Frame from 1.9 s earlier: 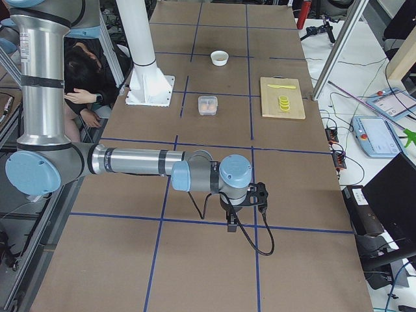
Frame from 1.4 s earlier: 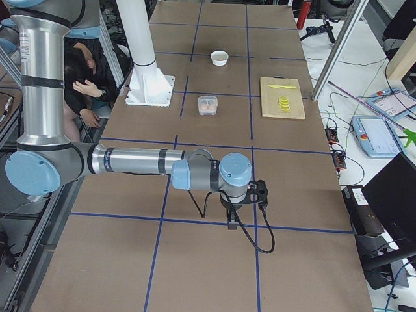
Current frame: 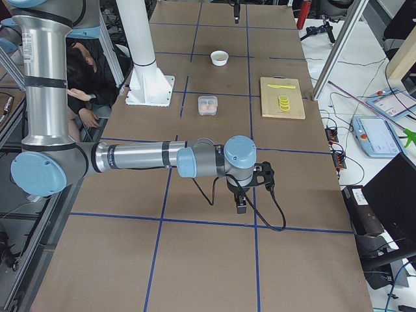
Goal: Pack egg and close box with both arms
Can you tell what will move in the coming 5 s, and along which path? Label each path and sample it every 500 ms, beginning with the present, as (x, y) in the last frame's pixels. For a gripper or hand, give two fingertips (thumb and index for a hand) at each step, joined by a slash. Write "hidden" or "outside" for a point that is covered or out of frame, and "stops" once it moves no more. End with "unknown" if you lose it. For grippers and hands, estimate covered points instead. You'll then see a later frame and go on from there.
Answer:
hand on the left: (72, 89)/(66, 91) (77, 86)/(68, 87) (83, 84)/(70, 83) (85, 83)/(71, 81) (85, 83)/(71, 82) (85, 83)/(70, 82) (87, 84)/(72, 82) (90, 87)/(76, 82) (87, 90)/(74, 86) (79, 94)/(68, 92) (80, 83)/(68, 81)
robot's left gripper: (242, 16)/(240, 20) (227, 34)/(229, 39) (223, 43)/(225, 49) (224, 47)/(226, 53) (223, 48)/(225, 55) (221, 50)/(222, 57) (219, 52)/(220, 59) stops
robot's right gripper: (236, 185)/(239, 208) (237, 185)/(240, 208) (237, 185)/(241, 208) (237, 183)/(242, 206) (237, 183)/(241, 205) (237, 182)/(242, 205) (238, 180)/(242, 203) (239, 179)/(243, 202) (239, 178)/(243, 201) (239, 178)/(244, 200) (238, 175)/(242, 198)

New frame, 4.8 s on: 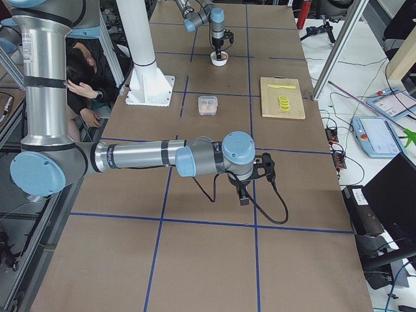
hand on the left: (80, 83)/(68, 81) (81, 84)/(69, 81) (81, 86)/(68, 83) (80, 91)/(67, 88) (86, 87)/(72, 83) (95, 79)/(80, 75) (85, 84)/(73, 82) (75, 89)/(66, 88) (71, 92)/(63, 92) (71, 93)/(63, 95) (72, 94)/(64, 96)
robot's left gripper: (220, 54)/(220, 59) (220, 56)/(221, 57) (220, 54)/(221, 59) (221, 52)/(222, 59) (223, 51)/(225, 57) (225, 53)/(226, 59) (226, 53)/(227, 59) (226, 52)/(227, 58) (225, 49)/(226, 55) (223, 44)/(224, 49) (224, 58)/(225, 61)

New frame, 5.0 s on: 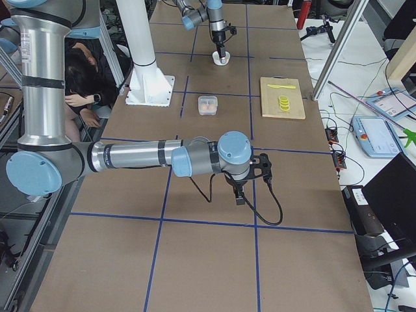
brown egg: (223, 61) (217, 75) (210, 90) (207, 98) (207, 100) (207, 101) (207, 101) (207, 101) hidden hidden hidden
hand on the left: (72, 95)/(64, 97) (75, 89)/(65, 91) (78, 83)/(66, 85) (80, 78)/(68, 81) (82, 75)/(71, 79) (84, 72)/(74, 76) (83, 72)/(73, 77) (86, 74)/(77, 76) outside outside (85, 76)/(80, 78)
robot's left gripper: (224, 56)/(226, 60) (212, 80)/(214, 81) (207, 91)/(209, 92) (208, 96)/(209, 97) (207, 95)/(209, 96) (208, 88)/(209, 89) (219, 75)/(221, 76) (234, 56)/(235, 59) (251, 32)/(251, 36) (256, 18)/(256, 23) (257, 17)/(255, 22)
robot's right gripper: (236, 175)/(240, 198) (235, 177)/(238, 199) (235, 178)/(237, 201) (235, 180)/(237, 203) (235, 181)/(238, 204) (236, 179)/(238, 202) (238, 164)/(238, 186) (238, 141)/(237, 160) (226, 128)/(225, 135) (214, 121)/(214, 121) (209, 108)/(209, 108)

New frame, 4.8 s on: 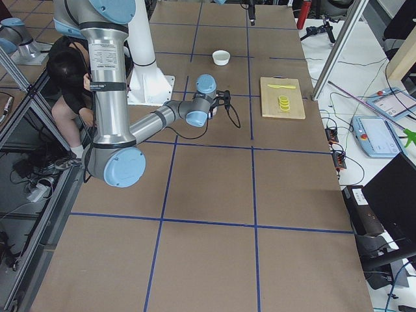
hand on the left: (86, 75)/(82, 77) (81, 78)/(75, 80) (75, 81)/(69, 83) (74, 84)/(64, 85) (77, 86)/(62, 87) outside outside (97, 51)/(87, 53) (88, 56)/(81, 61) (85, 56)/(78, 61) (85, 54)/(77, 57)
robot's left gripper: (257, 17)/(256, 22) (256, 17)/(255, 23) (256, 17)/(255, 23) (253, 17)/(252, 23) (256, 4)/(254, 11) outside outside outside outside outside outside
robot's right gripper: (210, 113)/(210, 113) (210, 99)/(210, 99) (210, 85)/(210, 85) (218, 74)/(218, 81) (236, 78)/(235, 94) (243, 111)/(247, 127) (231, 153)/(236, 173) (223, 170)/(225, 191) (218, 179)/(220, 201) (215, 190)/(216, 213) (210, 198)/(210, 221)

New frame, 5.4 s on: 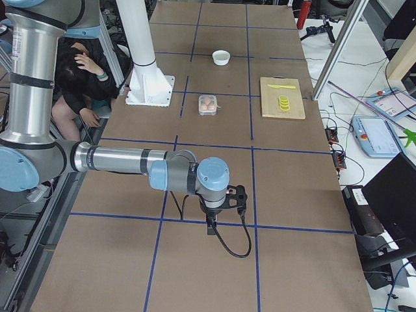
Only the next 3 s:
hand on the left: (84, 53)/(76, 55) (87, 57)/(73, 64) (86, 57)/(73, 64) (84, 57)/(73, 62) stops

